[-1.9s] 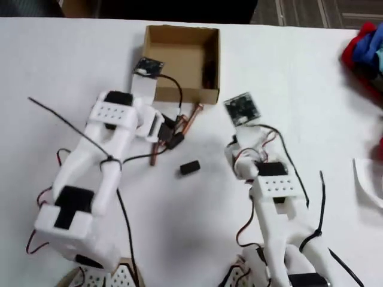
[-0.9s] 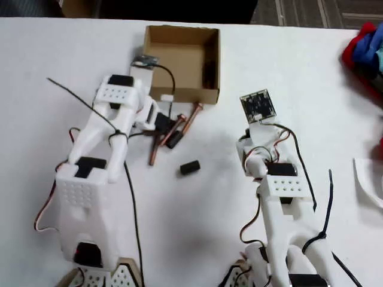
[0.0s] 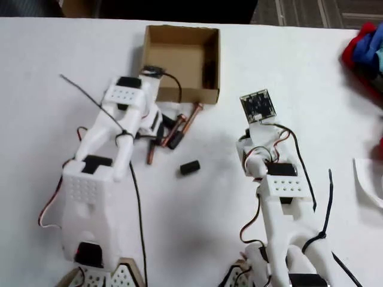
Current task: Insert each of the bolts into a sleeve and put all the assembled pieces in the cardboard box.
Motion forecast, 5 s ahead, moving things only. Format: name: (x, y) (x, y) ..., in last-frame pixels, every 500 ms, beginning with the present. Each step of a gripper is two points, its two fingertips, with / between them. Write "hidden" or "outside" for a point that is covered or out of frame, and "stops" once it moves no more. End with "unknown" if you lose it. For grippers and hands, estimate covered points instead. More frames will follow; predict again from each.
copper bolt: (153, 145) (156, 145) (159, 145) (149, 157) (138, 169) hidden hidden hidden (165, 95) (188, 86) (210, 76)
black sleeve: (175, 140) (182, 143) (183, 143) (183, 143) (183, 143) (183, 143) (183, 143) (183, 143) (183, 143) hidden hidden
black sleeve: hidden hidden hidden hidden hidden hidden hidden hidden (229, 125) (231, 118) (233, 111)
left gripper: (148, 136)/(162, 141) (152, 138)/(165, 142) (156, 139)/(165, 142) (146, 150)/(155, 153) (137, 160)/(145, 164) (136, 137)/(144, 140) (141, 113)/(149, 116) (148, 102)/(156, 104) (160, 94)/(169, 95) (183, 85)/(192, 87) (205, 77)/(215, 79)
right gripper: (248, 135)/(258, 132) (248, 135)/(258, 132) (248, 135)/(258, 132) (248, 135)/(258, 132) (248, 135)/(258, 132) (248, 134)/(258, 131) (246, 127)/(256, 125) (232, 127)/(243, 125) (223, 125)/(234, 123) (225, 119)/(236, 117) (227, 113)/(238, 111)

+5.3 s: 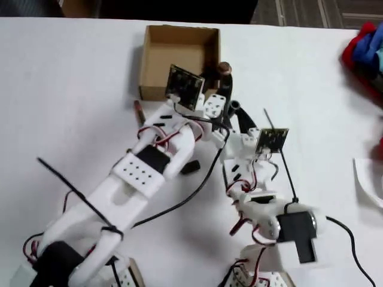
copper bolt: (224, 71) (232, 74) (236, 75) (236, 75) (236, 75) (234, 77) (234, 76) (237, 74) (246, 80) (244, 78) (241, 76)
left gripper: (218, 72)/(229, 74) (227, 75)/(237, 78) (230, 76)/(241, 80) (230, 76)/(241, 80) (230, 76)/(241, 80) (229, 77)/(239, 81) (229, 76)/(239, 80) (232, 75)/(242, 78) (241, 80)/(251, 85) (238, 79)/(248, 83) (235, 77)/(246, 81)

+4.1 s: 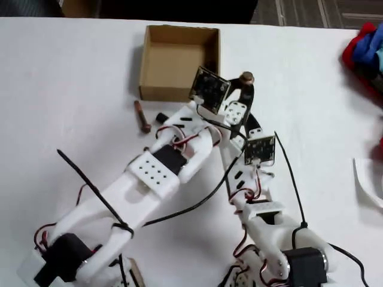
copper bolt: (246, 80) (243, 77) (241, 75) (238, 75) (236, 83) (234, 92) (232, 100) (231, 107) (231, 108) (231, 98) (225, 89)
black sleeve: hidden hidden hidden hidden hidden hidden (232, 108) (231, 114) (230, 118) hidden hidden
left gripper: (241, 80)/(251, 85) (238, 78)/(248, 83) (235, 76)/(245, 80) (232, 76)/(243, 80) (229, 84)/(240, 88) (226, 92)/(238, 97) (209, 94)/(227, 100) (166, 83)/(198, 91) (126, 83)/(169, 91) (95, 106)/(138, 110) (81, 118)/(124, 120)
right gripper: (229, 108)/(239, 106) (229, 108)/(240, 106) (229, 108)/(240, 106) (230, 108)/(240, 106) (229, 108)/(240, 106) (228, 108)/(239, 107) (227, 110)/(238, 108) (226, 114)/(237, 113) (225, 112)/(236, 110) (225, 95)/(235, 93) (219, 84)/(229, 81)

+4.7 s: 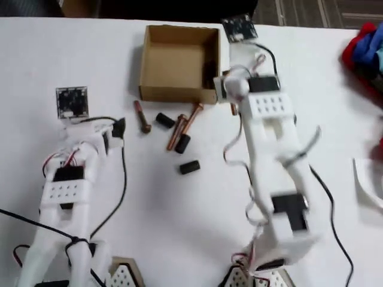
copper bolt: (230, 93) (220, 85) (209, 78) (200, 71) (199, 76) hidden hidden hidden hidden hidden (199, 80)
right gripper: (224, 87)/(235, 85) (214, 81)/(224, 78) (203, 74)/(214, 72) (194, 68)/(205, 66) (193, 74)/(205, 72) (193, 72)/(207, 70) (194, 73)/(209, 69) (187, 77)/(202, 73) (188, 86)/(203, 82) (184, 119)/(195, 110) (179, 151)/(187, 139)

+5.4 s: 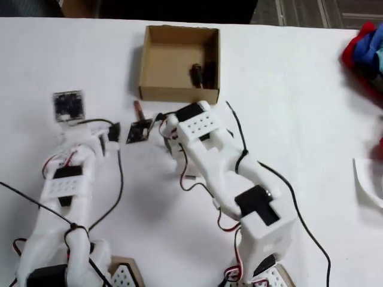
left gripper: (77, 122)/(119, 123) (48, 127)/(90, 114) (48, 127)/(90, 114) (48, 127)/(90, 114) (48, 127)/(90, 114) (48, 127)/(90, 114) (48, 127)/(90, 114) (59, 124)/(101, 116) (74, 122)/(113, 118) (94, 122)/(126, 120) (119, 121)/(139, 121)
right gripper: (180, 159)/(187, 147) (177, 168)/(183, 155) (178, 168)/(185, 155) (181, 160)/(188, 148) (185, 162)/(192, 149) (188, 164)/(195, 153) (191, 158)/(199, 150) (202, 141)/(210, 134) (227, 141)/(237, 137) (242, 144)/(252, 141) (246, 138)/(256, 136)

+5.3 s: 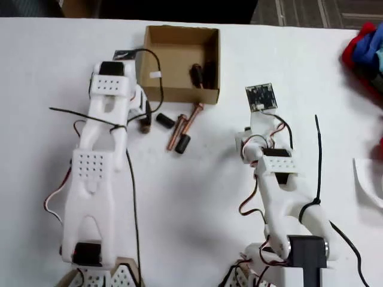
copper bolt: (142, 117) (136, 119) (129, 120) (132, 132) (140, 151) (146, 166) (141, 164) stops
left gripper: (134, 121)/(148, 123) (129, 119)/(139, 124) (124, 118)/(129, 125) (126, 128)/(129, 136) (133, 146)/(134, 154) (138, 160)/(137, 168) (132, 159)/(131, 166) (128, 146)/(129, 155) (124, 154)/(156, 166) (128, 165)/(168, 162) (123, 181)/(154, 163)

